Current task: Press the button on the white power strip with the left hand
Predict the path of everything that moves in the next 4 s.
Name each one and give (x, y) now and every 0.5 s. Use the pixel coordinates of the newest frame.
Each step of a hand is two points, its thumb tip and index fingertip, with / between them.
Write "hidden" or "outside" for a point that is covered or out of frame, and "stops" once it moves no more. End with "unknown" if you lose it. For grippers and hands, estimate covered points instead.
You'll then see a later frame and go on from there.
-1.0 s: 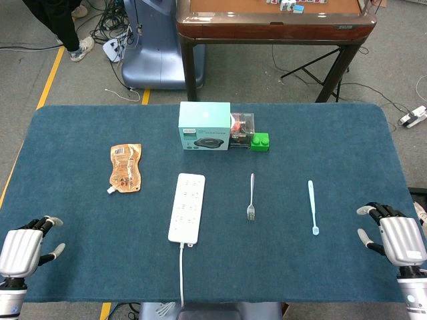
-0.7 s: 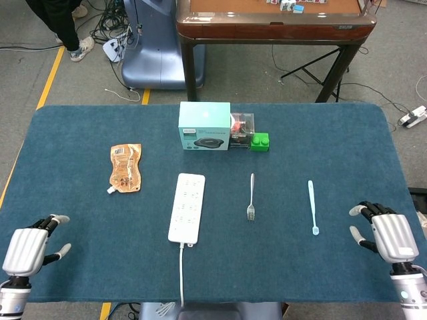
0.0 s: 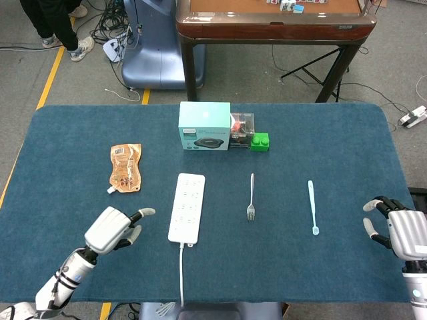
left robot hand: (139, 227)/(154, 212) (169, 241)/(188, 229) (167, 240)/(183, 229) (167, 240)/(184, 230) (168, 240)/(184, 230) (167, 241)/(183, 230) (167, 237)/(183, 226) (123, 215)/(138, 198) (60, 216)/(69, 205)
right robot hand: (366, 219)/(364, 209) (364, 217)/(363, 207) (359, 216)/(357, 207) (356, 216)/(354, 206) (355, 216)/(353, 207) (354, 217)/(353, 207) (354, 216)/(352, 207) (353, 217)/(351, 207) (350, 220)/(348, 211)

